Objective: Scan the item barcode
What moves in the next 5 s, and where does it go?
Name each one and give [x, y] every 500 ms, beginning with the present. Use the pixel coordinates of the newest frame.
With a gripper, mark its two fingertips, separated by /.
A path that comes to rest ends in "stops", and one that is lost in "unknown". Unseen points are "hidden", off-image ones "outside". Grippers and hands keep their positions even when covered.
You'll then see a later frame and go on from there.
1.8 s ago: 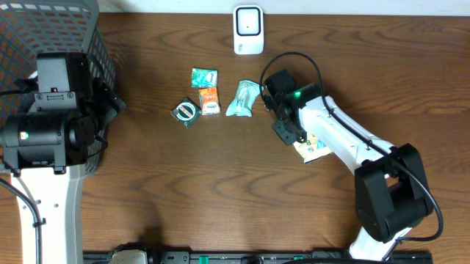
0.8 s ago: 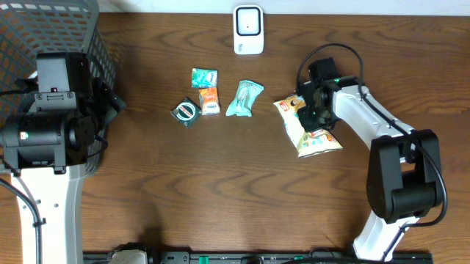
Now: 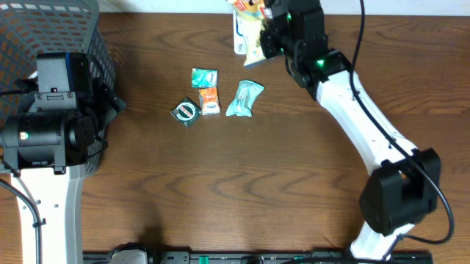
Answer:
yellow snack bag: [254, 28] [248, 19] [271, 17] [338, 33] [377, 49] stops
robot's right gripper: [264, 21]/[264, 21] outside outside [366, 36]/[368, 36] [381, 29]/[403, 28] [263, 55]/[291, 55] [215, 91]/[245, 81] [219, 91]/[251, 88] [232, 89]/[257, 89] [256, 111]/[275, 111] [257, 101]/[281, 99]

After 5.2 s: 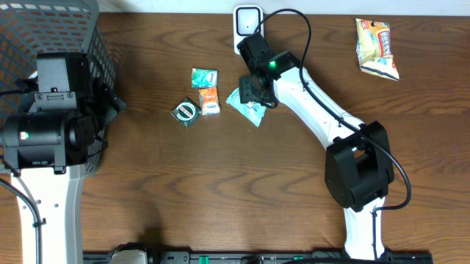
light teal wipes packet: [248, 106] [256, 110] [265, 113] [272, 117] [272, 117] [272, 117] [272, 117] [276, 120] [277, 126] hidden [274, 118]
robot's right gripper: [244, 93]/[265, 93] [244, 96]/[258, 95] [281, 110]/[299, 108] [259, 97]/[275, 97] [260, 105]/[274, 105] [272, 104]/[277, 104] [275, 112]/[275, 112] [279, 117]/[279, 117] [267, 111]/[284, 109] [269, 133]/[282, 122] [277, 123]/[277, 122]

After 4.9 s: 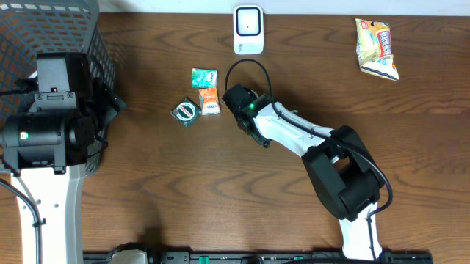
light teal wipes packet: [278, 116] [257, 125] [269, 130] [278, 132] [276, 124] [273, 116] [274, 117] [280, 114] [283, 113] [286, 113] [288, 112]
robot's right gripper: [272, 126]/[278, 120] [256, 128]/[256, 128] [253, 136]/[253, 136] [296, 122]/[302, 124] [302, 134]/[306, 135] [278, 120]/[286, 118] [253, 103]/[254, 103] [289, 135]/[289, 135] [262, 111]/[262, 111] [277, 129]/[277, 129] [303, 94]/[309, 94]

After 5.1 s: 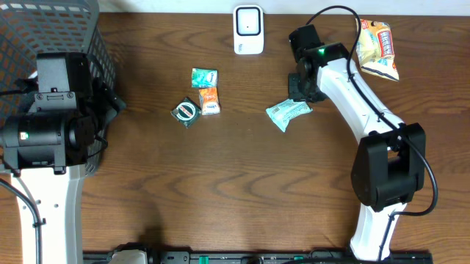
light teal wipes packet: [289, 112] [289, 112] [282, 103] [275, 93] [269, 85] [261, 84] [253, 84] [252, 86] [262, 93] [273, 103] [285, 113]
robot's right gripper: [300, 95]/[311, 95] [301, 91]/[324, 92] [290, 107]/[308, 110] [290, 112]/[290, 112] [280, 73]/[280, 73] [258, 76]/[258, 76] [260, 82]/[260, 82] [262, 83]/[262, 83] [281, 87]/[281, 87] [319, 82]/[319, 82] [294, 109]/[299, 106]

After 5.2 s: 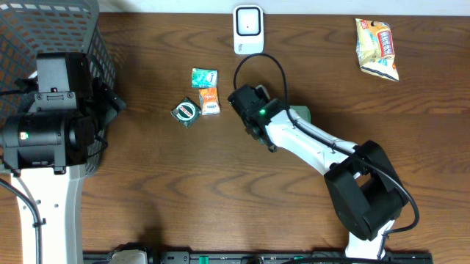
robot's right gripper: [269, 126]/[285, 115] [279, 99]/[305, 93] [278, 117]/[303, 112] [276, 117]/[302, 112] [276, 116]/[301, 111] [275, 116]/[300, 111] [277, 112]/[298, 109] [286, 119]/[300, 120] [286, 98]/[299, 99] [300, 119]/[300, 119] [301, 107]/[301, 107]

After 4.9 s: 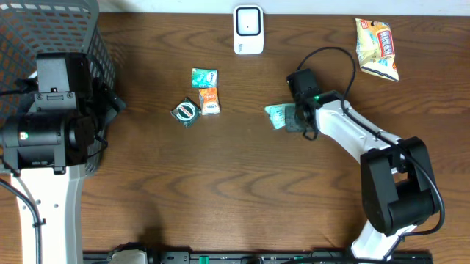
light teal wipes packet: [286, 116] [283, 106] [282, 104] [276, 82] [256, 12] [274, 22] [354, 37] [347, 57] hidden hidden hidden
robot's right gripper: [300, 120]/[300, 120] [285, 94]/[292, 94] [282, 104]/[298, 108] [278, 83]/[278, 83] [259, 1]/[259, 1] [258, 26]/[258, 26] [372, 31]/[388, 35] [312, 62]/[338, 67] [273, 73]/[305, 72] [272, 71]/[304, 70] [270, 70]/[302, 69]

